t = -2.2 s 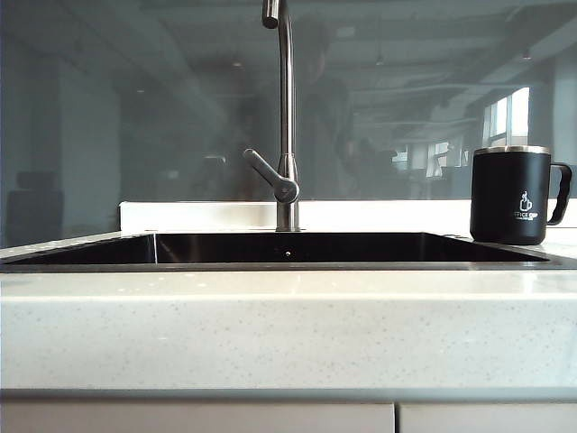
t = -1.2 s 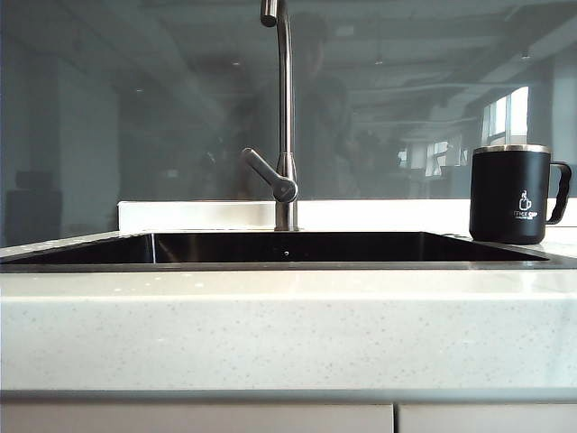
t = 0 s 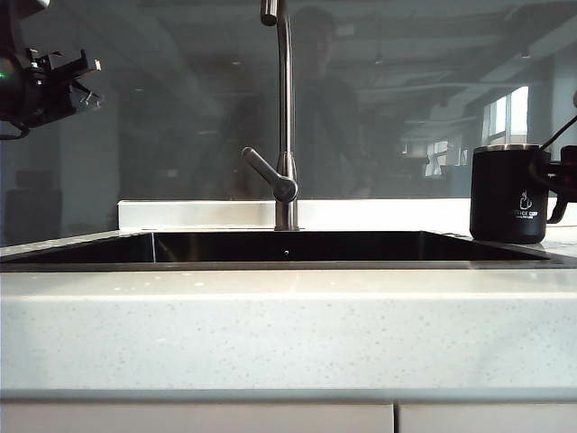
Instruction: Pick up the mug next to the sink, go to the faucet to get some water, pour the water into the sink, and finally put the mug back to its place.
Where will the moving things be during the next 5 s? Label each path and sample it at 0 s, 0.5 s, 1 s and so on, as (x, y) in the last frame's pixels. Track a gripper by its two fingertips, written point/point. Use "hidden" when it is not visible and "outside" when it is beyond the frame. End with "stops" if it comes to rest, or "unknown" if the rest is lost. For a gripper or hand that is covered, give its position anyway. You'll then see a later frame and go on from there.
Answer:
black mug with steel rim: (514, 195) (514, 193) (514, 187) (446, 139) (330, 77) (288, 76) (282, 59) stops
robot's left gripper: (101, 100)/(104, 100) (101, 103)/(104, 103) (101, 104)/(104, 104) (99, 128)/(101, 127) (159, 156)/(161, 155) (195, 174)/(202, 171) (226, 173)/(232, 170) (231, 152)/(244, 146) (245, 155)/(260, 146) (253, 157)/(263, 148) (254, 150)/(260, 141)
robot's right gripper: (550, 186)/(571, 186) (555, 189)/(569, 189) (559, 180)/(562, 180) (498, 134)/(501, 135) (356, 77)/(358, 77) (320, 81)/(322, 82) (316, 65)/(319, 66) stops

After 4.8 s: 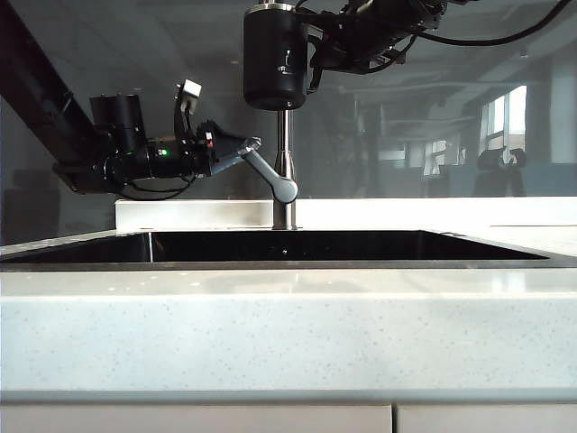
black mug with steel rim: (279, 57) (278, 57) (278, 58) (278, 61) (278, 65) (295, 74) (348, 98) (371, 96) (378, 67) (379, 54) (382, 44)
robot's left gripper: (253, 152)/(261, 142) (255, 149)/(260, 141) (251, 159)/(261, 153) (246, 163)/(257, 157) (233, 159)/(249, 156) (233, 156)/(247, 152) stops
robot's right gripper: (313, 64)/(315, 65) (312, 64)/(314, 65) (312, 65)/(314, 66) (312, 68)/(314, 69) (312, 70)/(314, 71) (322, 78)/(324, 78) (360, 68)/(361, 66) (354, 38)/(354, 35) (350, 25)/(350, 23) (349, 16)/(348, 14) (411, 2)/(413, 0)

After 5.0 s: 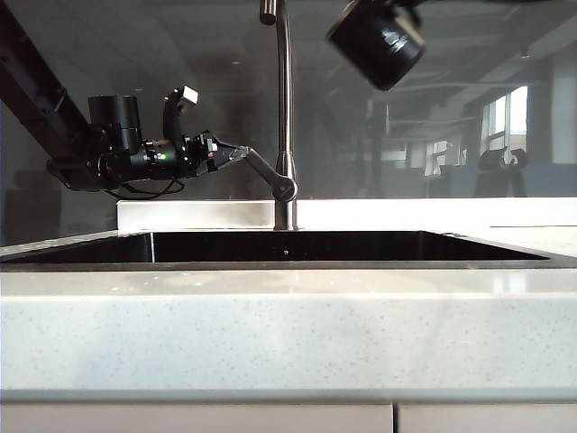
black mug with steel rim: (378, 41) (455, 91) (514, 152) (530, 177) (532, 183) (530, 185) (525, 189) (522, 192) stops
robot's right gripper: (402, 1)/outside (501, 85)/(503, 85) (563, 142)/(566, 142) outside outside outside (574, 178)/outside (571, 181)/(574, 181) (568, 181)/(575, 181) (563, 184)/outside (572, 190)/outside

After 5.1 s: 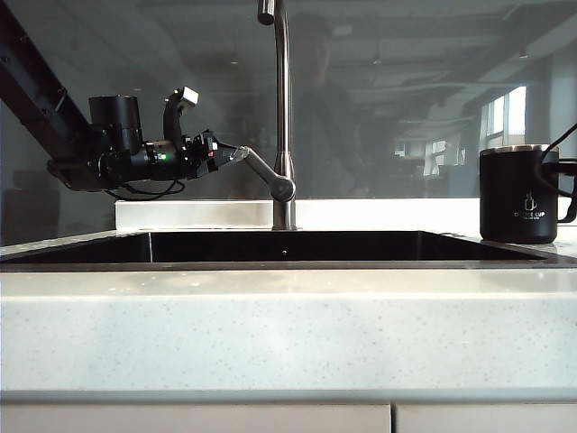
robot's left gripper: (235, 156)/(248, 151) (234, 156)/(248, 150) (229, 92)/(229, 91) (203, 53)/(205, 51) (116, 16)/(119, 16) (67, 25)/(71, 25) (66, 39)/(70, 39) (54, 55)/(58, 55) outside outside outside
robot's right gripper: (575, 188)/outside outside outside outside outside outside outside stops

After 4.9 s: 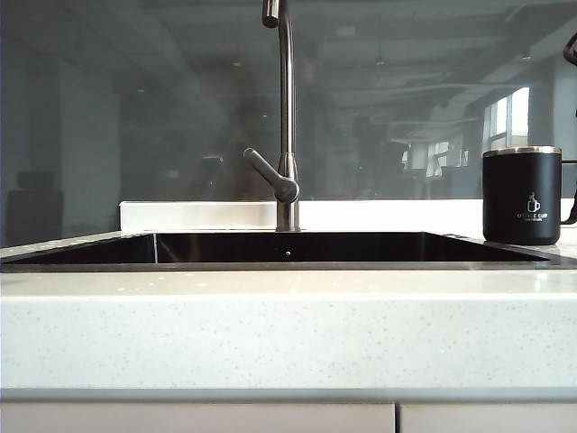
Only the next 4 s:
robot's right gripper: (575, 110)/(575, 110) (575, 110)/(575, 110) (575, 110)/(575, 110) outside outside outside outside outside outside

